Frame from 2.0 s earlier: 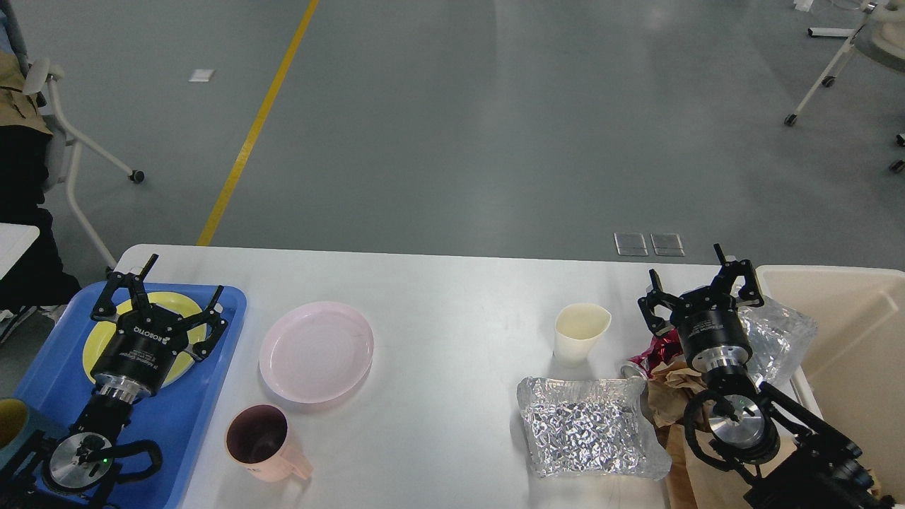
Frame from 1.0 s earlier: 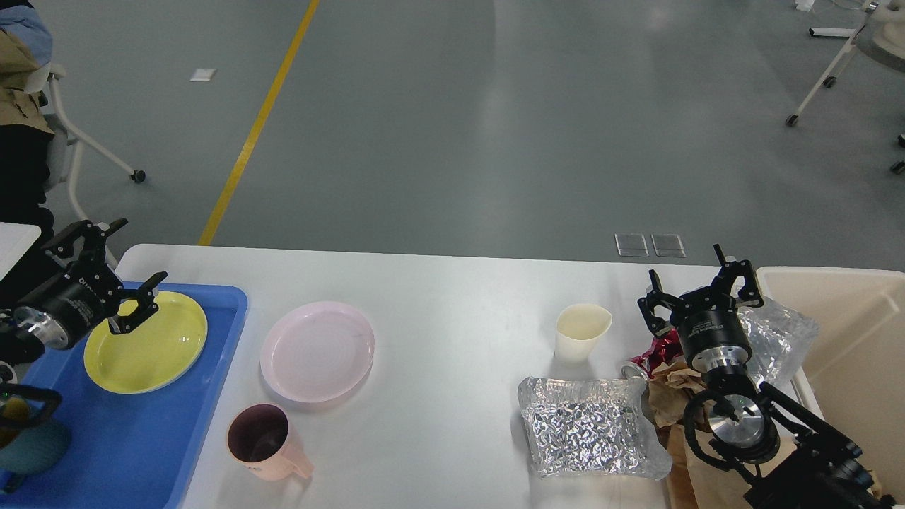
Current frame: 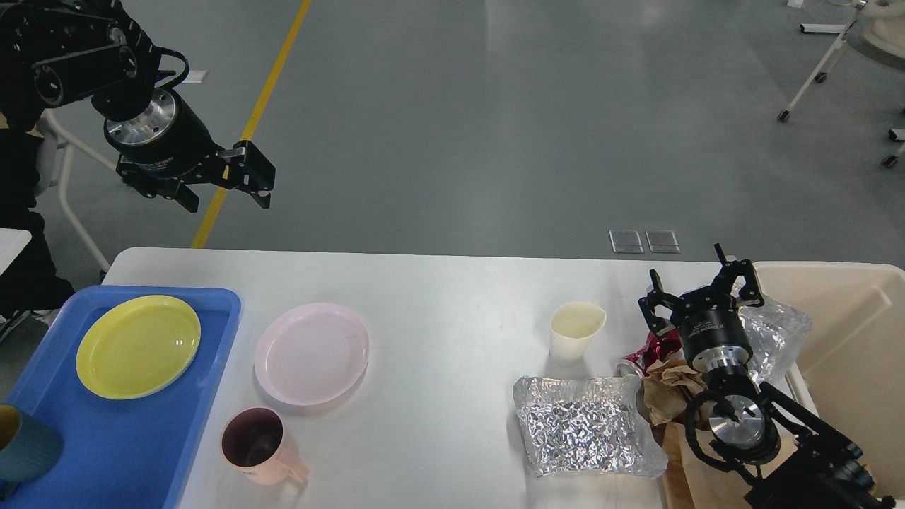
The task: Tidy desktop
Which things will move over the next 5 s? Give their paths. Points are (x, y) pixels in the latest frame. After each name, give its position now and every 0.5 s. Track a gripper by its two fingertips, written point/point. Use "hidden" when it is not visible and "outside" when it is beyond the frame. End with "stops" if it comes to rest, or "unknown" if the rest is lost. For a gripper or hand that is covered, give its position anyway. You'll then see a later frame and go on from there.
pink mug: (264, 443) (264, 443) (264, 443) (264, 443) (264, 443) (264, 443) (261, 438) (239, 414) (217, 389) (200, 335) (124, 364)
robot's left gripper: (261, 197)/(196, 201) (290, 259)/(208, 262) (272, 289)/(189, 302) (243, 382)/(173, 395) (254, 431)/(192, 450) (263, 438)/(220, 451) (248, 449)/(234, 454) (223, 462)/(223, 462) (180, 394)/(180, 394) (171, 340)/(171, 340) (77, 376)/(77, 376)

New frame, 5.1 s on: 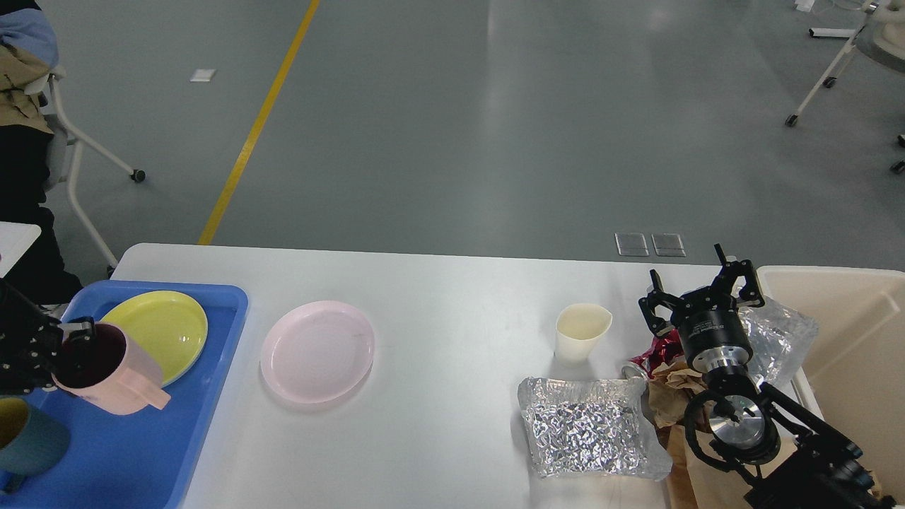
pink mug: (110, 370) (115, 418) (126, 432) stops
robot's left gripper: (79, 389)/(79, 389) (81, 433)/(81, 433) (117, 438)/(67, 462) (109, 433)/(40, 464) (113, 308)/(36, 330) (227, 239)/(147, 243) (255, 266)/(171, 263) (290, 282)/(217, 286) (283, 296)/(235, 337) (264, 354)/(228, 397) (279, 362)/(256, 393)

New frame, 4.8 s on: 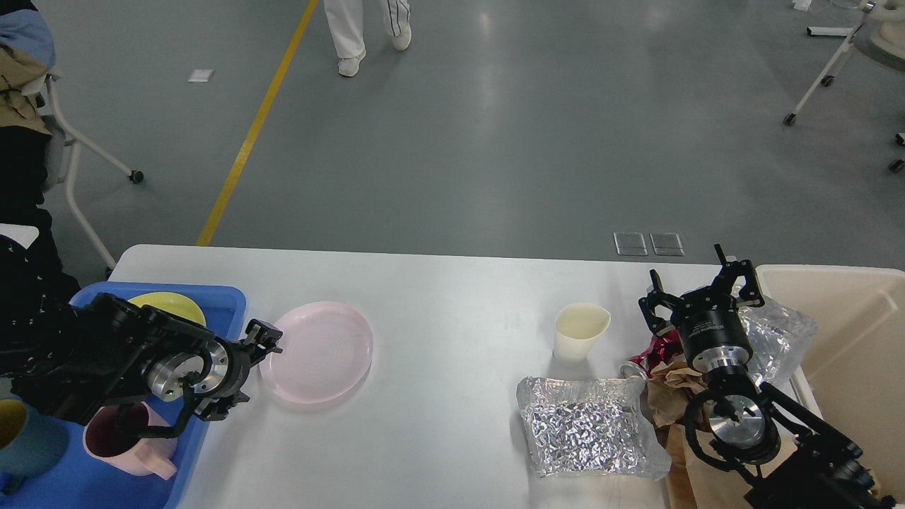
pink plate: (317, 352) (317, 352) (317, 352) (319, 355) (314, 351) (254, 315) (189, 275) (125, 285) (103, 328) (134, 338) (150, 342)
robot's left gripper: (271, 351)/(241, 394) (287, 364)/(265, 392) (285, 378)/(273, 393) (279, 399)/(279, 399) (279, 401)/(279, 401) (233, 318)/(233, 318) (162, 286)/(162, 286) (65, 326)/(65, 326) (52, 370)/(52, 370) (107, 366)/(88, 388) (100, 342)/(58, 391)

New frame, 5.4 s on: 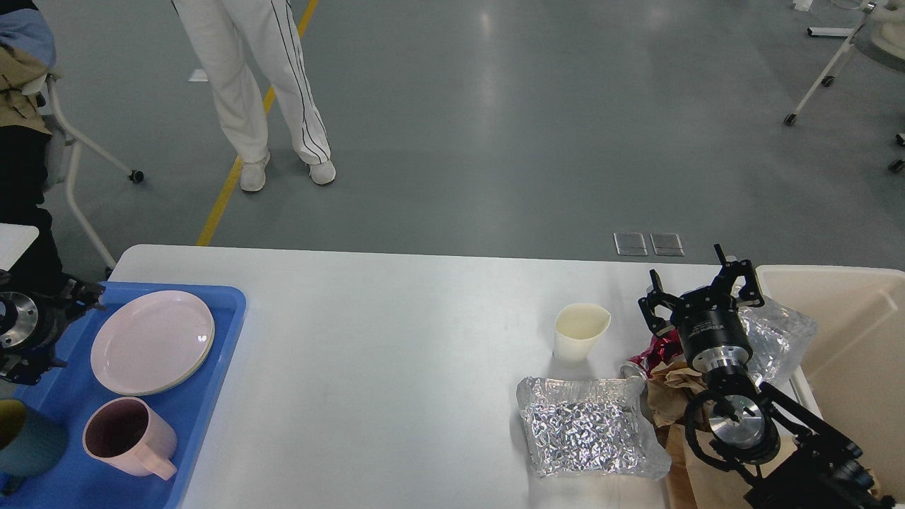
robot's left gripper: (95, 311)/(57, 362) (119, 132)/(135, 192) (243, 160)/(288, 200) (217, 211)/(271, 243) (205, 217)/(265, 245) (180, 231)/(242, 256) (206, 248)/(265, 271) (207, 240)/(267, 260) stops

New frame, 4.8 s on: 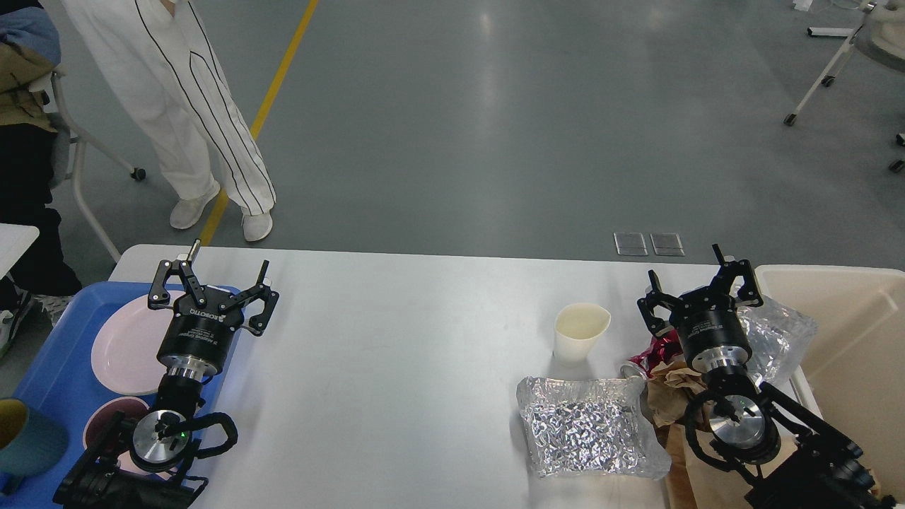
robot's right gripper: (713, 246)/(656, 270) (730, 229)/(671, 253) (731, 239)/(674, 263) (713, 257)/(659, 283) (712, 236)/(657, 264) (717, 221)/(660, 249) (689, 230)/(658, 277) (657, 211)/(681, 256) (615, 257)/(681, 273) (711, 319)/(808, 328) (783, 372)/(864, 399)

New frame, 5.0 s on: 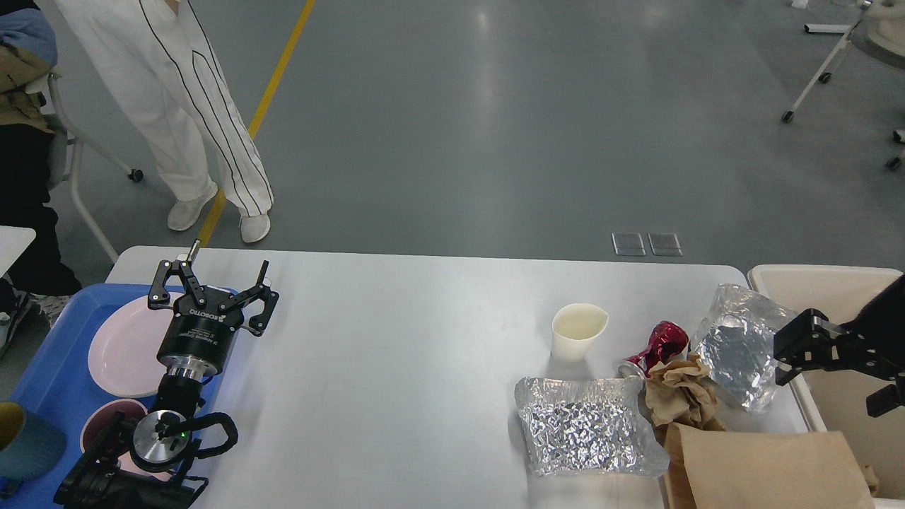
brown paper bag: (769, 478) (769, 478) (765, 481) (751, 491) (737, 496) (724, 488) (736, 460) (755, 367) (806, 328) (870, 314) (885, 336)
crinkled foil tray: (590, 427) (590, 427) (590, 427) (590, 427) (590, 427) (582, 423) (561, 417) stops
robot's right gripper: (782, 370)/(864, 397) (822, 451)/(903, 471) (799, 483)/(872, 504) (778, 504)/outside outside outside (777, 483)/(777, 483) (818, 373)/(818, 373) (860, 323)/(860, 323) outside outside

